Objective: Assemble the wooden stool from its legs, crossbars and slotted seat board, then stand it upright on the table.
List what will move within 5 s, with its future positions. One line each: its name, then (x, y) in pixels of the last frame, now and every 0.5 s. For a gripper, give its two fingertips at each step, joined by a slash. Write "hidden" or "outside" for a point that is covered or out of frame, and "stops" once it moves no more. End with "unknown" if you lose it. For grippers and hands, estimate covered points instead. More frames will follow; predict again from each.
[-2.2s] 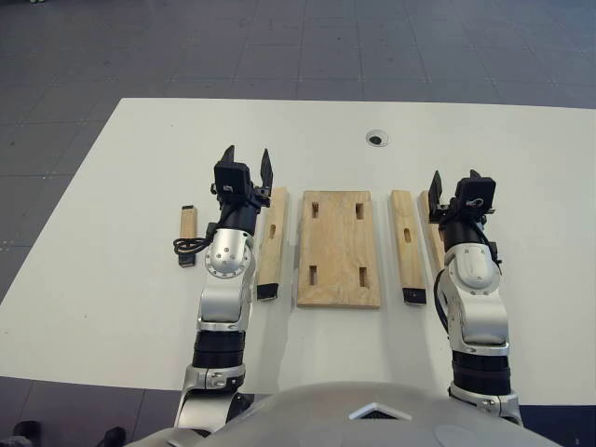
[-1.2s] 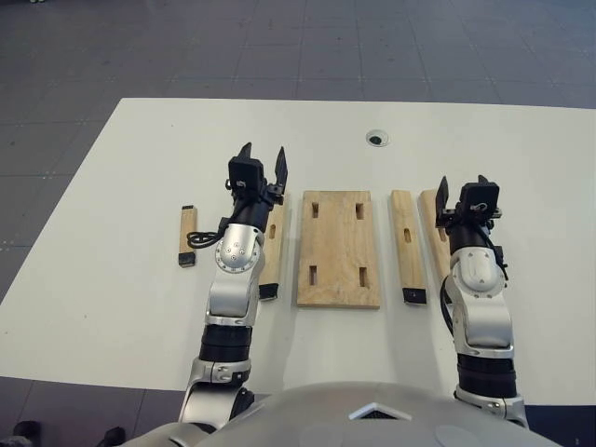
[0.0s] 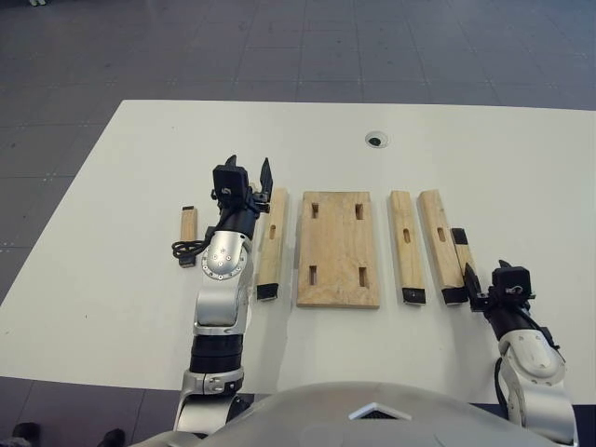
short wooden crossbar with black ends: (466, 262) (463, 262) (448, 227) (400, 175) (344, 177) (341, 177) (317, 166) (256, 170) (222, 199) (221, 204) (220, 205)
left gripper: (235, 155)/(267, 157) (234, 155)/(266, 157) (273, 151)/(296, 151) (335, 142)/(345, 139) (339, 138)/(349, 135) (338, 141)/(347, 140) (308, 136)/(317, 134) (240, 142)/(253, 141) (208, 169)/(222, 172) (207, 173)/(220, 177) (208, 178)/(222, 180)
right gripper: (467, 263)/(500, 260) (455, 267)/(481, 264) (441, 237)/(460, 234) (397, 191)/(414, 181) (346, 194)/(360, 178) (344, 195)/(358, 179) (349, 192)/(369, 174) (369, 194)/(395, 173) (387, 200)/(414, 184) stops

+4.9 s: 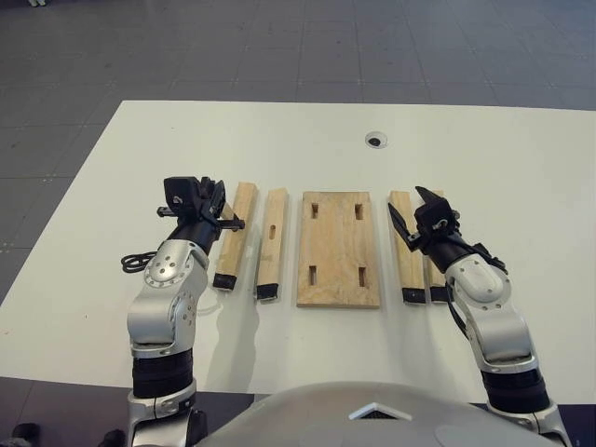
short wooden crossbar with black ends: (221, 206) (219, 204) (217, 202) (217, 202) (217, 202) (216, 200) (221, 200) (220, 180) (212, 146) (204, 112) (268, 104)
wooden leg with black tip: (236, 236) (234, 235) (233, 234) (233, 234) (233, 234) (233, 233) (234, 232) (234, 213) (234, 181) (233, 149) (305, 148)
left gripper: (209, 178)/(222, 181) (204, 176)/(223, 177) (195, 164)/(219, 162) (166, 108)/(197, 104) (158, 86)/(193, 81) (174, 100)/(208, 99) (165, 141)/(202, 147) (176, 184)/(211, 191) (193, 185)/(224, 190) (210, 187)/(237, 188) (263, 189)/(282, 193)
right gripper: (387, 202)/(415, 186) (386, 203)/(414, 187) (386, 204)/(412, 187) (386, 204)/(412, 188) (385, 205)/(412, 188) (385, 204)/(412, 187) (387, 208)/(414, 192) (390, 208)/(417, 193) (392, 202)/(420, 189) (395, 197)/(423, 185) (387, 178)/(401, 173)

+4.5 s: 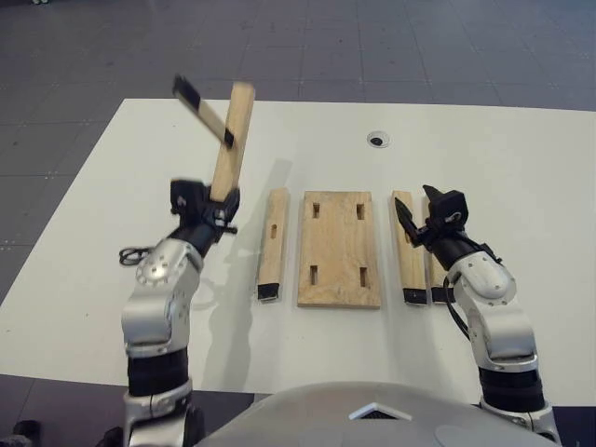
slotted wooden seat board: (338, 249) (338, 249) (338, 249) (338, 249) (338, 249) (338, 249) (338, 249) (338, 249) (325, 257) (328, 260) (333, 254)
short wooden crossbar with black ends: (204, 112) (268, 104) (332, 96) (360, 95) (363, 98) (367, 102) (389, 124) (380, 123) (369, 142) (378, 170) (383, 176)
wooden leg with black tip: (233, 149) (305, 148) (377, 147) (408, 149) (412, 151) (411, 156) (440, 152) (433, 150) (425, 158) (433, 190) (436, 195)
wooden leg with black tip: (272, 244) (272, 244) (272, 244) (272, 244) (272, 244) (272, 244) (272, 244) (272, 244) (252, 239) stops
left gripper: (210, 187)/(237, 188) (263, 189)/(282, 193) (315, 190)/(328, 198) (336, 192)/(348, 203) (336, 193)/(349, 208) (331, 181)/(337, 190) (298, 201)/(313, 236) (310, 238)/(316, 278) (281, 216)/(288, 250) (284, 219)/(290, 254) (289, 219)/(296, 254)
right gripper: (395, 197)/(423, 185) (387, 178)/(401, 173) (380, 160)/(379, 160) (375, 155)/(372, 157) (372, 159)/(375, 159) (372, 163)/(378, 161) (396, 173)/(410, 166) (387, 174)/(402, 167) (381, 187)/(399, 173) (389, 215)/(407, 200) (393, 219)/(410, 205)

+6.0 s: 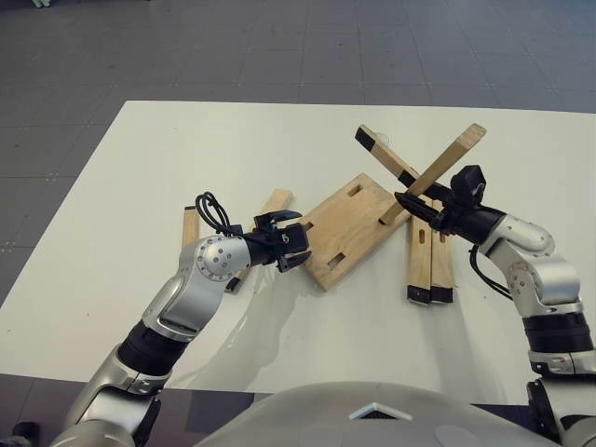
wooden leg with black tip: (434, 173) (440, 170) (437, 168) (436, 167) (437, 167) (437, 167) (437, 167) (443, 173) (440, 171) (438, 170) (427, 159)
left gripper: (302, 215)/(311, 251) (302, 215)/(311, 251) (301, 215)/(310, 251) (301, 215)/(311, 251) (302, 215)/(312, 251) (303, 214)/(312, 250) (304, 214)/(312, 250) (304, 214)/(313, 250) (304, 215)/(315, 250) (291, 188)/(311, 216) (282, 180)/(306, 205)
right gripper: (395, 195)/(412, 183) (402, 189)/(418, 180) (400, 187)/(417, 178) (414, 195)/(435, 185) (440, 209)/(468, 199) (454, 62)/(484, 65) outside (437, 46)/(468, 48) outside (417, 211)/(449, 204) (407, 207)/(435, 199)

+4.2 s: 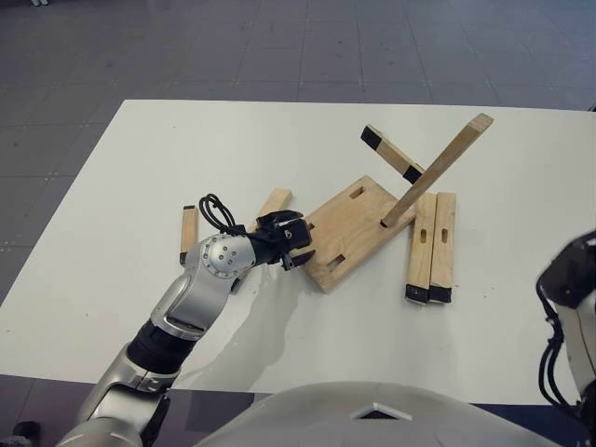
short wooden crossbar with black ends: (393, 154) (393, 154) (373, 145) (354, 138) stops
wooden leg with black tip: (438, 170) (438, 170) (420, 152) (403, 135) stops
wooden leg with black tip: (442, 247) (442, 247) (443, 247) (444, 247) (444, 247) (443, 247) (447, 241) (453, 236) (463, 227) (465, 143) (412, 47)
left gripper: (304, 215)/(316, 250) (282, 170)/(308, 194) (282, 188)/(304, 213) (287, 202)/(305, 229) (285, 196)/(304, 222) (273, 192)/(294, 217) (272, 191)/(294, 216) (274, 191)/(295, 215) (273, 188)/(295, 212) (280, 163)/(298, 178) (305, 123)/(312, 123)
right gripper: outside (417, 211)/(449, 204) (400, 205)/(426, 196) (384, 195)/(405, 186) (424, 174)/(452, 167) (440, 256)/(473, 252) (452, 257)/(487, 255) (456, 242)/(493, 240) (455, 247)/(487, 247) (453, 186)/(487, 184) (416, 121)/(453, 109)

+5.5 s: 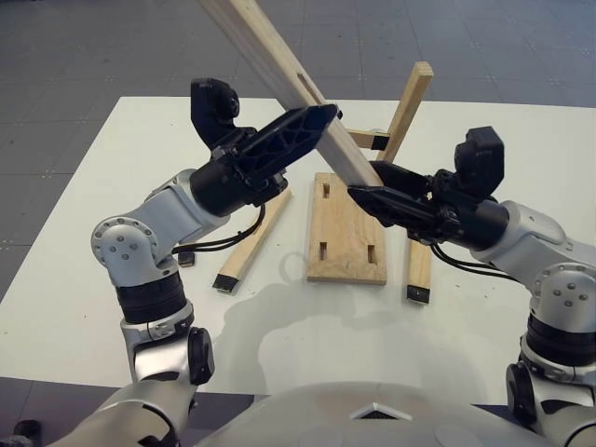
slotted wooden seat board: (347, 227) (347, 227) (347, 227) (347, 227) (347, 227) (353, 230) (365, 238) (374, 246) stops
short wooden crossbar with black ends: (351, 138) (351, 138) (351, 138) (351, 138) (351, 138) (354, 141) (361, 149) (368, 156) (367, 157) (363, 160) (360, 161)
wooden leg with black tip: (399, 131) (399, 131) (399, 131) (399, 131) (399, 131) (402, 133) (408, 136) (413, 142) (413, 142) (409, 143) (406, 144)
wooden leg with black tip: (300, 93) (300, 104) (299, 109) (269, 97) (247, 93) (263, 115) (285, 148) (307, 159) (307, 162) (301, 167) (297, 170)
left gripper: (341, 113)/(337, 106) (341, 126)/(338, 125) (339, 133)/(336, 134) (303, 118)/(306, 117) (280, 114)/(289, 115) (294, 136)/(304, 145) (307, 164)/(320, 180) (322, 168)/(334, 185) (325, 171)/(334, 189) (320, 176)/(328, 195) (318, 179)/(324, 198)
right gripper: (347, 189)/(371, 162) (350, 198)/(371, 173) (351, 210)/(372, 183) (359, 229)/(379, 200) (368, 250)/(375, 217) (377, 263)/(369, 228) (397, 268)/(373, 244) (407, 274)/(382, 255) stops

